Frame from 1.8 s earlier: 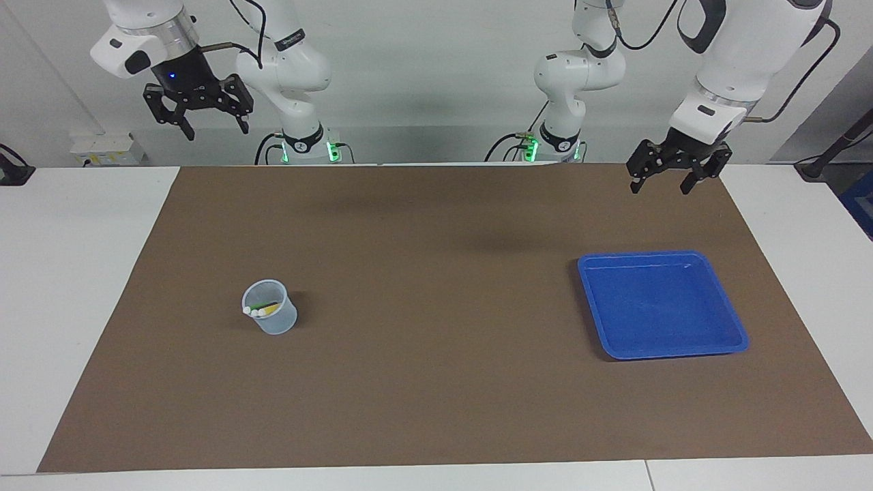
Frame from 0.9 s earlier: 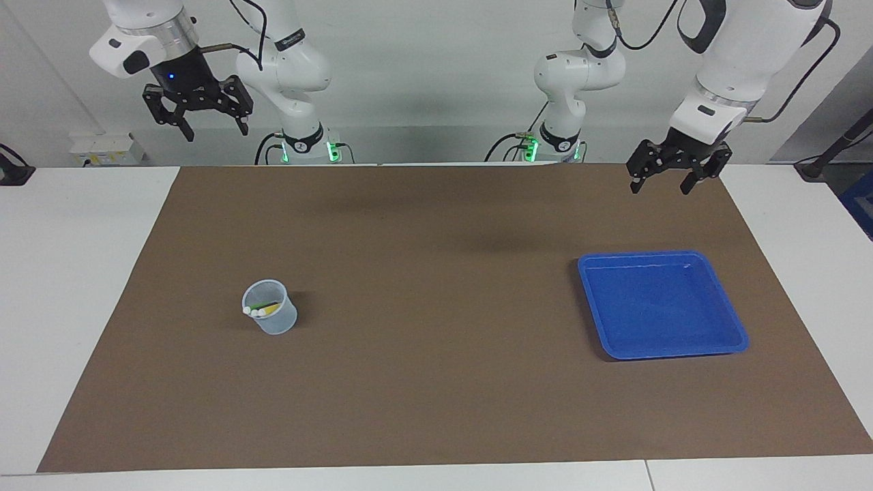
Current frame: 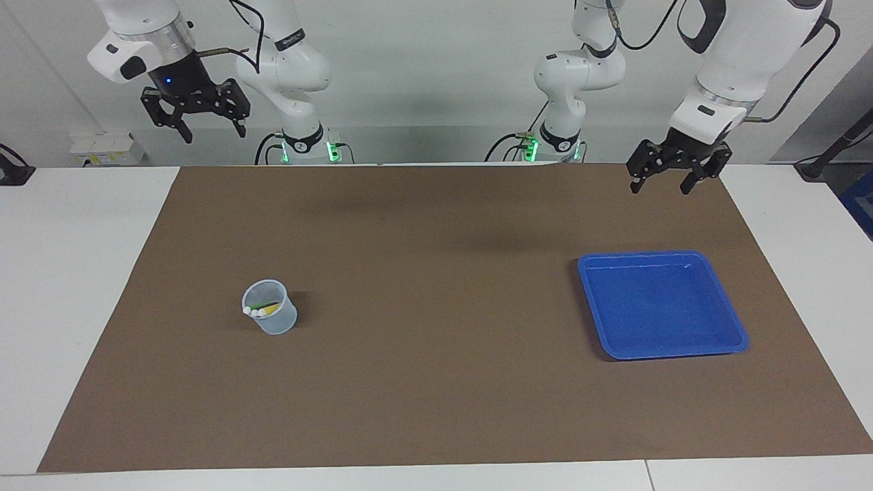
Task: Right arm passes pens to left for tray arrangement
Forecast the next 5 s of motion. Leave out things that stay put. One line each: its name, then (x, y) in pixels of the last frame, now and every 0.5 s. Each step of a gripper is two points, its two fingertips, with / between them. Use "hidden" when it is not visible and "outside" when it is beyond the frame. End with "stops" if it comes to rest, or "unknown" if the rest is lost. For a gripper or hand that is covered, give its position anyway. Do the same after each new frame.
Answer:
robot's right gripper: (192, 140)/(241, 134) (190, 146)/(239, 141) (182, 154)/(231, 148) (175, 179)/(225, 169) (183, 222)/(229, 206) (183, 277)/(224, 256) (196, 304)/(239, 281) (220, 322)/(257, 293) (228, 316)/(254, 293) (227, 316)/(250, 296) (232, 326)/(254, 307)

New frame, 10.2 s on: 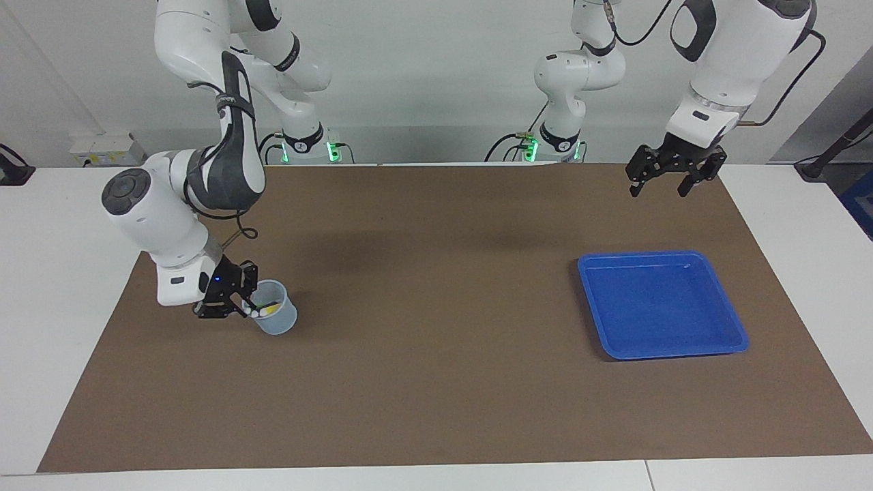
green pen: (259, 308) (259, 307) (255, 300) (243, 289) (239, 268) (248, 256) (329, 253) (428, 261) (504, 246) (517, 241) (530, 235)
robot's left gripper: (637, 193)/(681, 193) (637, 193)/(682, 193) (637, 193)/(682, 193) (638, 193)/(683, 193) (640, 193)/(682, 193) (630, 190)/(669, 193) (629, 189)/(671, 201) (615, 196)/(656, 213) (596, 211)/(636, 233) (596, 222)/(633, 245) (582, 232)/(612, 255)
robot's right gripper: (244, 314)/(252, 308) (244, 312)/(251, 305) (240, 302)/(247, 295) (228, 289)/(235, 283) (221, 267)/(229, 260) (237, 252)/(246, 246) (304, 249)/(313, 245) (403, 256)/(412, 254) (477, 236)/(485, 235) (502, 226)/(510, 225) (506, 226)/(514, 224)

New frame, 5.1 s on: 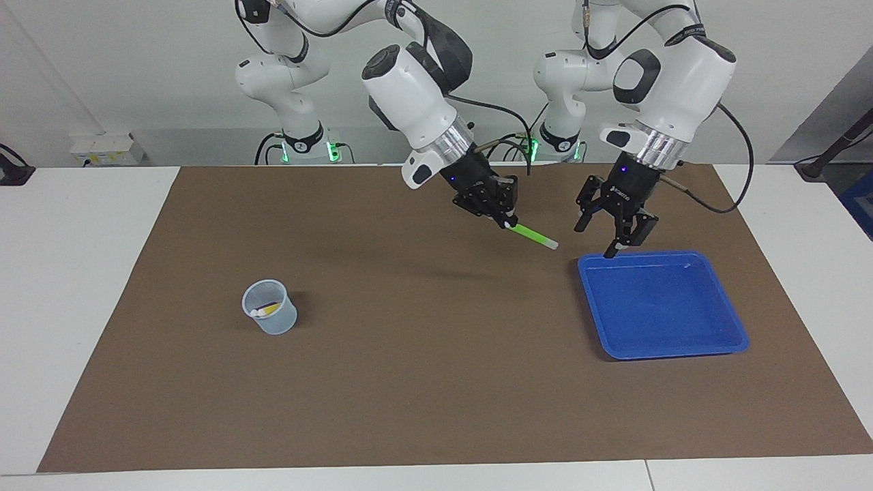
green pen: (532, 235) (532, 235) (532, 235) (532, 235) (532, 235) (532, 236) (531, 236) (530, 235) (532, 235) (558, 235) (615, 231)
robot's left gripper: (581, 233)/(610, 256) (560, 237)/(582, 260) (545, 237)/(563, 260) (542, 243)/(551, 256) (539, 244)/(548, 255) (533, 241)/(541, 252) (533, 239)/(540, 248) (532, 239)/(536, 245) (532, 239)/(536, 245) (567, 240)/(573, 246) (609, 227)/(616, 232)
robot's right gripper: (506, 226)/(514, 224) (506, 226)/(514, 225) (506, 226)/(514, 225) (506, 226)/(514, 225) (506, 226)/(514, 225) (506, 227)/(514, 225) (506, 227)/(514, 225) (505, 228)/(513, 227) (496, 229)/(519, 225) (441, 234)/(482, 228) (338, 247)/(381, 235)

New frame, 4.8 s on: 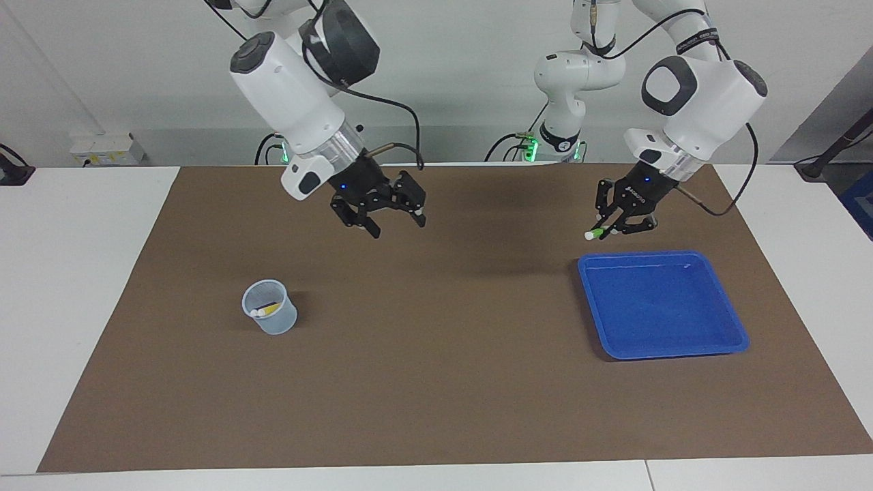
green pen: (600, 232) (637, 229) (659, 230) (677, 240) (687, 268) (700, 295) (703, 299) (708, 302) (704, 304) (698, 306) (697, 306)
robot's left gripper: (597, 232)/(603, 237) (637, 224)/(644, 228) (660, 223)/(668, 223) (669, 238)/(676, 236) (673, 264)/(680, 262) (686, 285)/(692, 284) (692, 290)/(698, 288) (695, 292)/(702, 291) (691, 295)/(698, 293) stops
robot's right gripper: (378, 235)/(420, 224) (281, 269)/(325, 255) (268, 293)/(311, 273) (261, 303)/(293, 272) (253, 310)/(275, 276) (254, 322)/(273, 289) (257, 324)/(273, 296) (260, 325)/(274, 301) (263, 322)/(272, 306) (264, 318)/(269, 309) (265, 315)/(270, 307)

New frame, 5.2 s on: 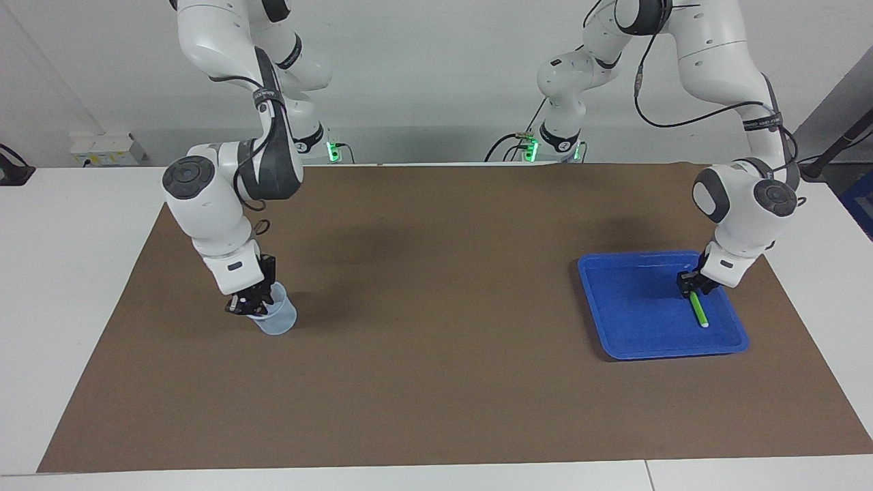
yellow pen: (266, 310) (258, 299) (264, 280) (270, 261) (294, 247) (351, 243) (424, 242) (484, 243) (506, 248) stops
robot's left gripper: (686, 296)/(707, 292) (688, 300)/(722, 294) (680, 297)/(715, 292) (672, 290)/(706, 288) (664, 286)/(696, 291) (660, 276)/(696, 296) (625, 265)/(658, 295) (577, 250)/(602, 286) (554, 237)/(572, 274) (528, 234)/(538, 269) (517, 233)/(527, 266)
robot's right gripper: (262, 311)/(267, 303) (257, 296)/(262, 289) (248, 278)/(255, 271) (253, 256)/(260, 250) (279, 247)/(287, 242) (326, 247)/(334, 243) (400, 243)/(407, 241) (461, 242)/(468, 240) (485, 247)/(492, 246) stops

